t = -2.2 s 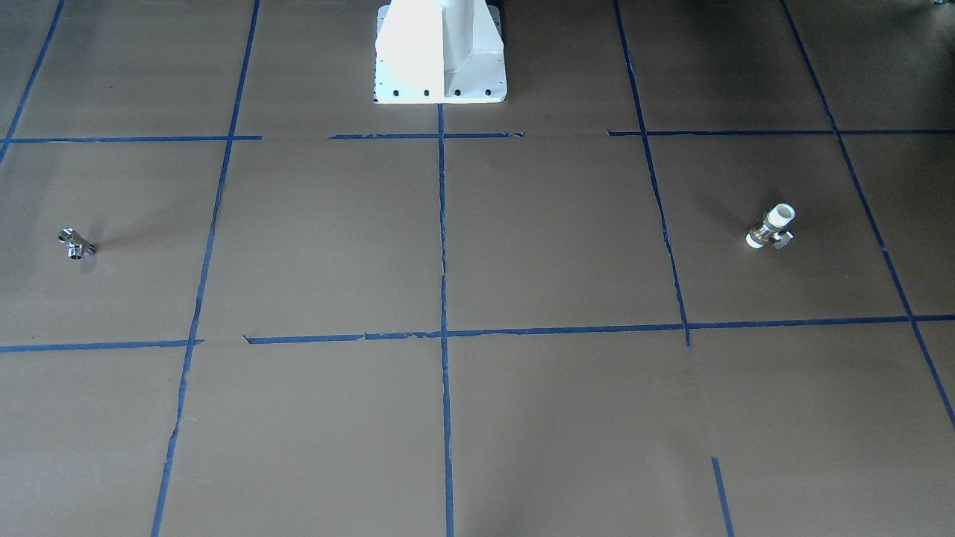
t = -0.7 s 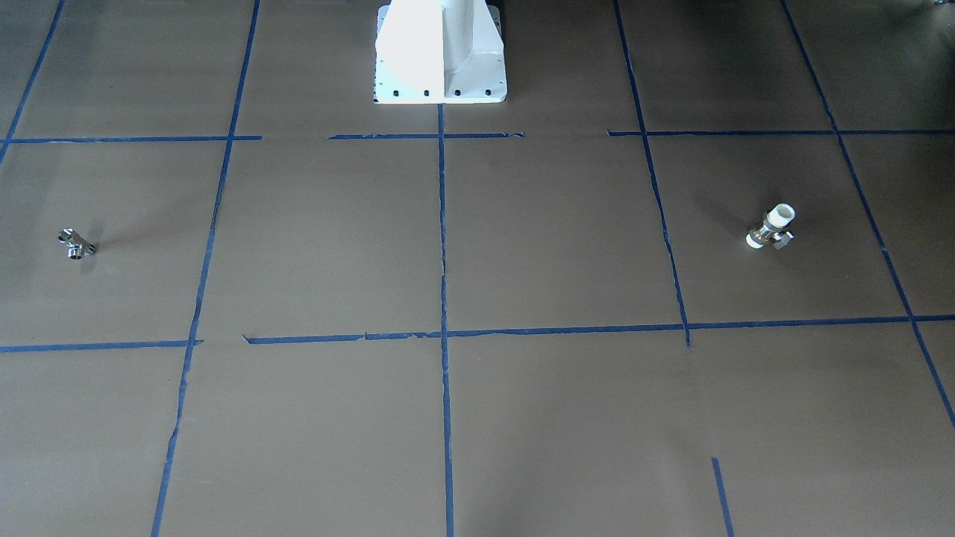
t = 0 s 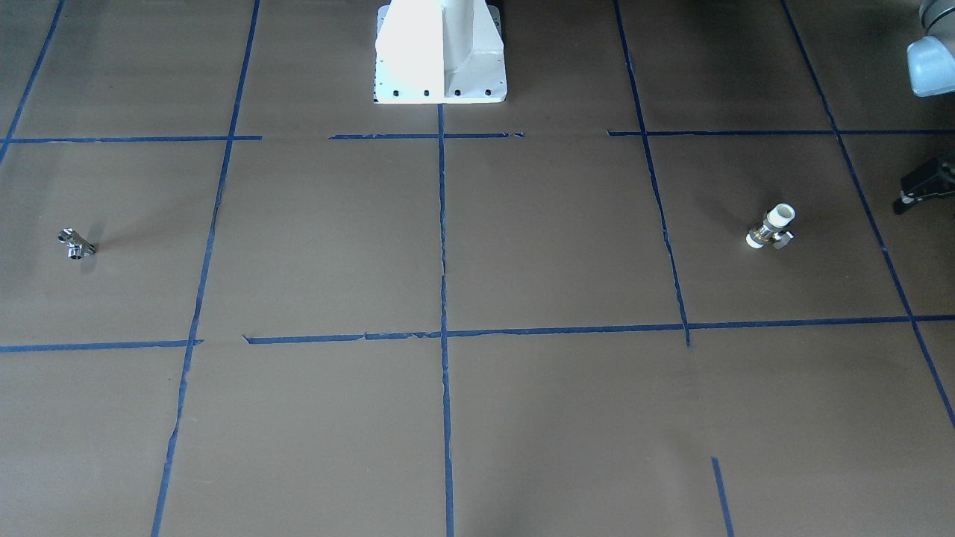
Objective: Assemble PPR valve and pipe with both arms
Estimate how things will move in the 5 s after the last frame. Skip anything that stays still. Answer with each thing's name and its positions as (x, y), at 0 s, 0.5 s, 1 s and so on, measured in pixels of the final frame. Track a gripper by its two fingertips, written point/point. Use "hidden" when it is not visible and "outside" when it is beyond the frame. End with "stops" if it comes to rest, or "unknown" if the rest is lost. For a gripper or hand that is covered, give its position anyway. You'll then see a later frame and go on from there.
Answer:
robot's left gripper: (917, 225)/(864, 218) (832, 229)/(783, 225) (804, 224)/(756, 219) (797, 224)/(756, 220) (796, 212)/(755, 207) (795, 207)/(754, 204) (792, 210)/(751, 206) (793, 210)/(752, 207) (798, 212)/(756, 209) stops

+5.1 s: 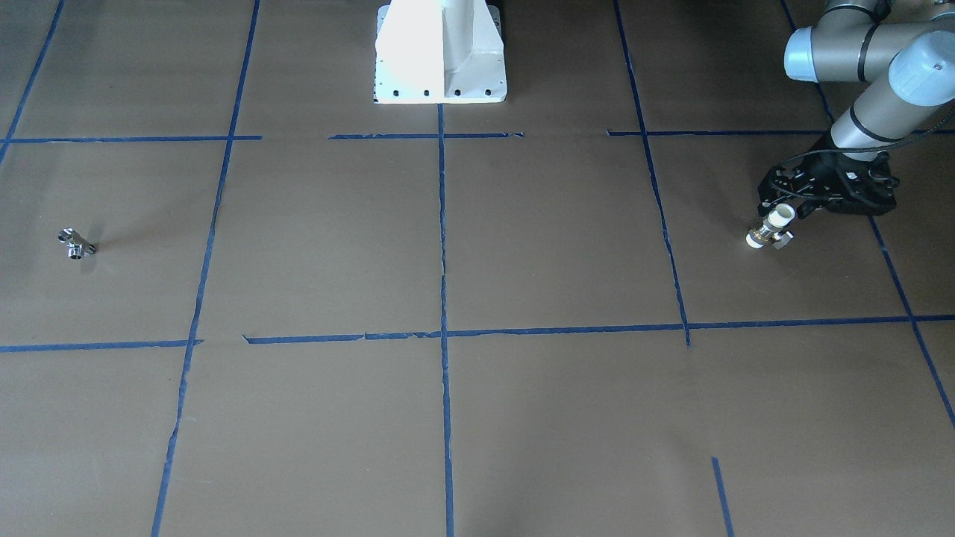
white PPR valve: (771, 227) (773, 228) (755, 230) (726, 233) (698, 236) (575, 231) (475, 227) (454, 227) (445, 226) stops
robot's left gripper: (797, 217)/(759, 214) (790, 218)/(765, 217) (793, 219)/(775, 218) (786, 220)/(767, 219) (718, 226)/(695, 226) (566, 215)/(544, 218) (475, 215)/(454, 219) (451, 216)/(431, 221) (450, 213)/(430, 217) (452, 213)/(432, 217) (463, 209)/(419, 219)

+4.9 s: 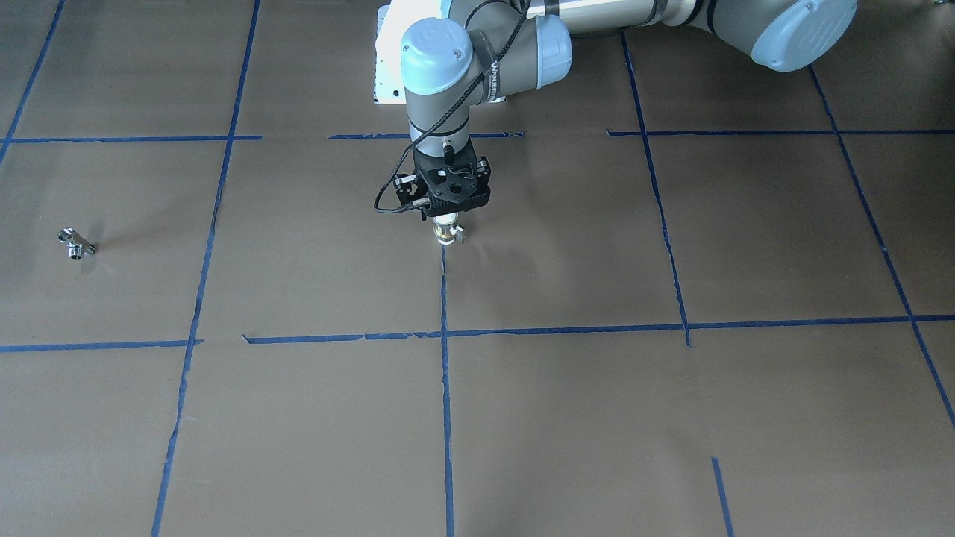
robot's left gripper: (460, 211)/(425, 219) (477, 202)/(424, 209) (587, 211)/(531, 208) (795, 239)/(734, 224) outside/(933, 186) outside/(954, 161) stops
robot's right gripper: outside outside outside outside outside (11, 216)/outside (78, 233)/(19, 247) (92, 240)/(36, 255) (103, 235)/(50, 251) (96, 237)/(55, 250) (84, 239)/(67, 244)

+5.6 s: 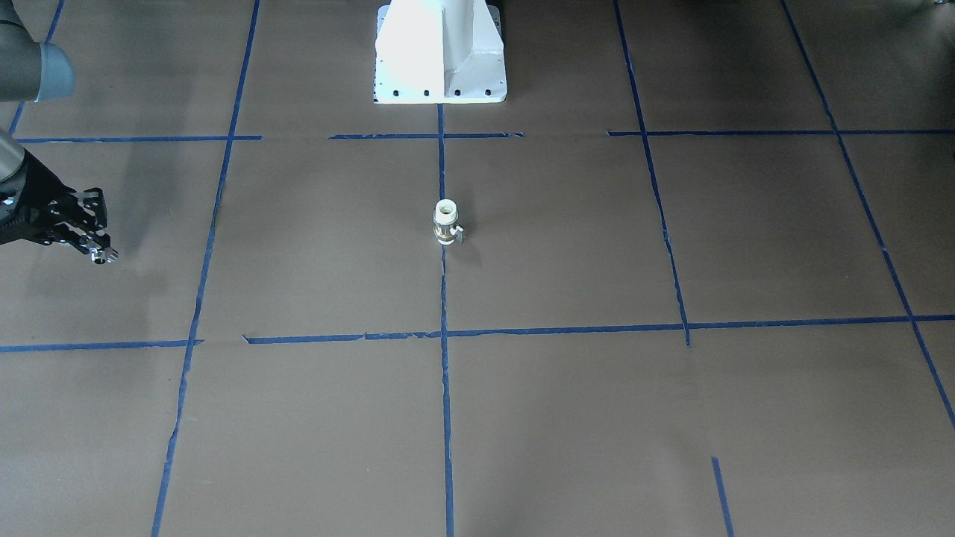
chrome pipe fitting: (98, 249) (184, 265) (294, 237) (374, 201) (429, 179) (438, 190) stops
robot's right gripper: (108, 244)/(91, 250) (200, 257)/(181, 262) (305, 230)/(286, 229) (396, 187)/(380, 181) (445, 169)/(430, 161) (455, 188)/(441, 179) stops

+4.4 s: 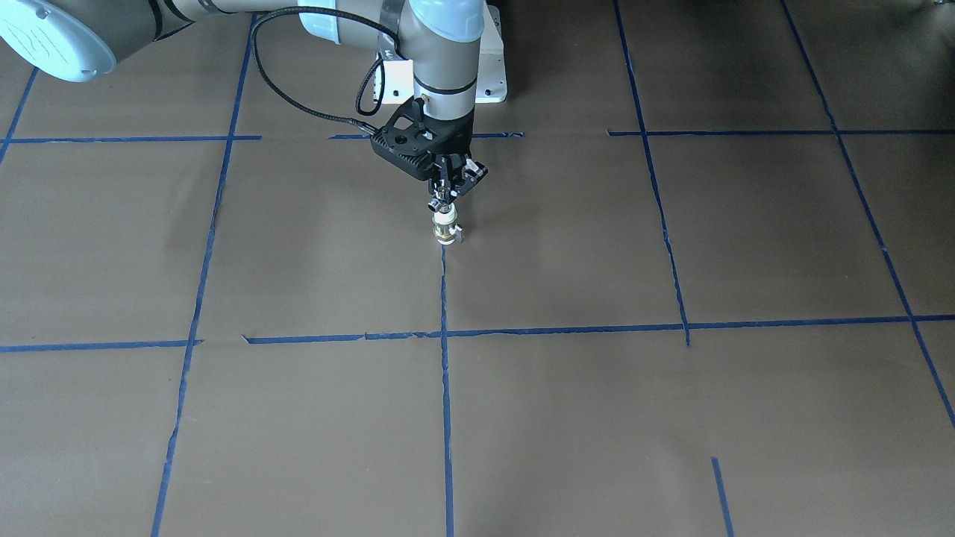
robot's right gripper: (455, 191)/(440, 182) (455, 191)/(440, 182) (454, 191)/(440, 183) (454, 196)/(438, 186) (466, 199)/(428, 176) (453, 213)/(400, 191) (332, 266)/(267, 255) (92, 289)/(16, 297) outside outside outside

